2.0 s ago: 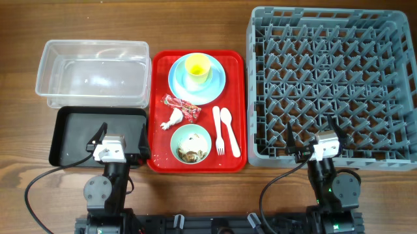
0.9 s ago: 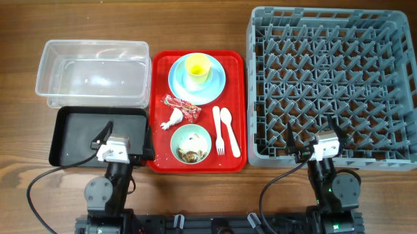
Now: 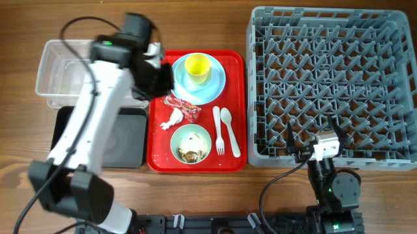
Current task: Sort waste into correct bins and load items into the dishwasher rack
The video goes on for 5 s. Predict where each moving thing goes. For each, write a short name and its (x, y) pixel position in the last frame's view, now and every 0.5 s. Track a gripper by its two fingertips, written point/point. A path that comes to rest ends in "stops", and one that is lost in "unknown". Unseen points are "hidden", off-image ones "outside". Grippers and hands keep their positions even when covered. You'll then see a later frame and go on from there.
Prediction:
crumpled white napkin: (173, 119) (173, 119) hidden hidden (109, 90) hidden (95, 88) stops
red candy wrapper: (182, 107) (182, 107) (182, 107) (182, 107) (182, 107) (182, 107) (182, 107) hidden hidden hidden (124, 52)
robot's left gripper: (169, 90)/(169, 90) (167, 109)/(176, 107) (176, 117)/(176, 117) (115, 64)/(115, 64) (116, 68)/(135, 60) (128, 83)/(148, 72) (191, 108)/(209, 107) (186, 109)/(205, 108) (183, 115)/(200, 113) (191, 114)/(191, 114) (152, 76)/(152, 76)

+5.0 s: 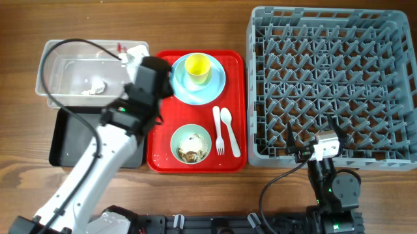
red candy wrapper: (124, 52) hidden hidden (129, 81) stops
mint green bowl: (191, 144) (191, 144) (191, 144) (191, 144) (191, 144) (182, 136) (180, 134) (180, 134) (180, 134) (180, 134) (170, 124)
rice and food scraps: (192, 149) (192, 149) (192, 149) hidden hidden (180, 138) (180, 138) hidden hidden hidden (162, 122)
robot's left gripper: (152, 76)/(152, 76) (119, 73)/(125, 68) (174, 94)/(174, 94) (217, 150)/(224, 152) (207, 164)/(210, 165) (202, 164)/(202, 164) (195, 134)/(208, 139) (196, 136)/(205, 139) (196, 140)/(202, 142) (198, 140)/(202, 141) (202, 131)/(202, 131)

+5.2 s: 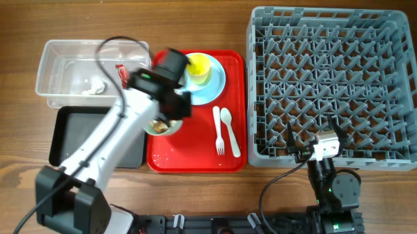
mint green bowl: (163, 117) (127, 114) (111, 115) (105, 119) (131, 126) (153, 132) (162, 131) (171, 131) (175, 131) stops
rice and food scraps: (162, 122) (123, 122) (115, 135) (111, 136) (114, 135) stops
robot's left gripper: (185, 115)/(185, 115) (133, 101)/(133, 101) (94, 112)/(94, 112) (89, 113)/(89, 113) (99, 116)/(99, 116) (192, 130)/(192, 130) (196, 132)/(197, 132) (188, 116)/(202, 115) (120, 102)/(133, 94) (107, 107)/(136, 90) (110, 107)/(139, 89)
robot's right gripper: (290, 123)/(327, 116) (290, 123)/(327, 116) (290, 123)/(327, 116) (290, 123)/(327, 116) (290, 123)/(327, 116) (290, 123)/(327, 116) (290, 123)/(327, 116) (290, 123)/(327, 116) (290, 123)/(327, 116) (279, 127)/(311, 116) (255, 60)/(272, 64)

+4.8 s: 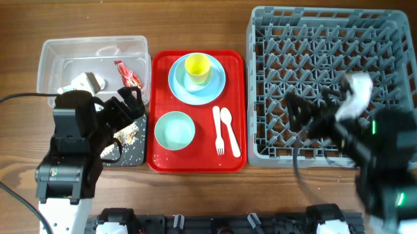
white plastic fork: (218, 131) (218, 131) (218, 131) (218, 131) (219, 131) (220, 131) hidden (262, 91) (259, 96) hidden (259, 101)
robot's right gripper: (287, 93)/(321, 89) (201, 108)/(201, 108) (208, 127)/(222, 125) (209, 133)/(221, 130) (217, 136)/(228, 131) (221, 132)/(222, 132) (235, 103)/(236, 103) (264, 84)/(265, 84) (249, 89)/(259, 89) (214, 115)/(224, 110) (225, 130)/(234, 127)

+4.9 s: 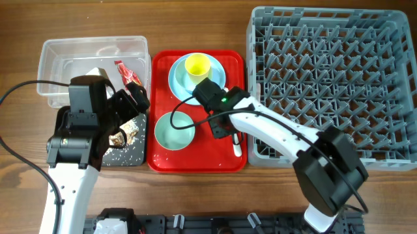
mint green bowl: (175, 131) (175, 131) (175, 131) (175, 131) (175, 131) (175, 131) (176, 128) (178, 123) (181, 117) (218, 55) (280, 23)
white plastic spoon: (233, 131) (233, 131) (228, 133) (226, 122) (242, 98) (256, 97) (265, 97) stops
robot's left gripper: (116, 108)/(144, 90) (115, 108)/(144, 90) (116, 108)/(144, 90) (115, 108)/(144, 90) (116, 108)/(143, 90) (115, 108)/(144, 90) (116, 108)/(144, 90) (35, 137)/(71, 116) stops
robot's right gripper: (224, 128)/(233, 125) (224, 134)/(237, 129) (217, 137)/(227, 133) (222, 133)/(224, 132) (260, 85)/(263, 85) (266, 85)/(274, 85) (202, 96)/(213, 92) (150, 138)/(160, 130) (170, 133)/(174, 131) (206, 66)/(207, 66) (285, 25)/(285, 25)

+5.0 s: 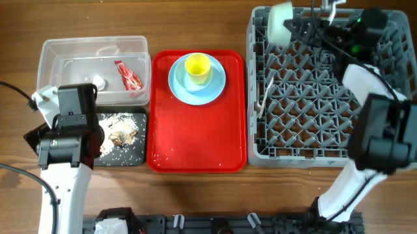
mint green bowl: (280, 23) (295, 47) stops
yellow cup: (197, 68) (197, 68) (197, 68) (197, 68) (197, 68) hidden hidden hidden (205, 34) (262, 62) (275, 74)
robot's right gripper: (285, 25)/(285, 25) (345, 34)/(340, 39) (353, 5)/(346, 9) (215, 33)/(238, 26) (181, 56)/(192, 48) (185, 73)/(191, 68) (188, 73)/(193, 68) (191, 75)/(193, 72) (190, 59)/(190, 58) (283, 54)/(283, 54) (286, 72)/(286, 72)

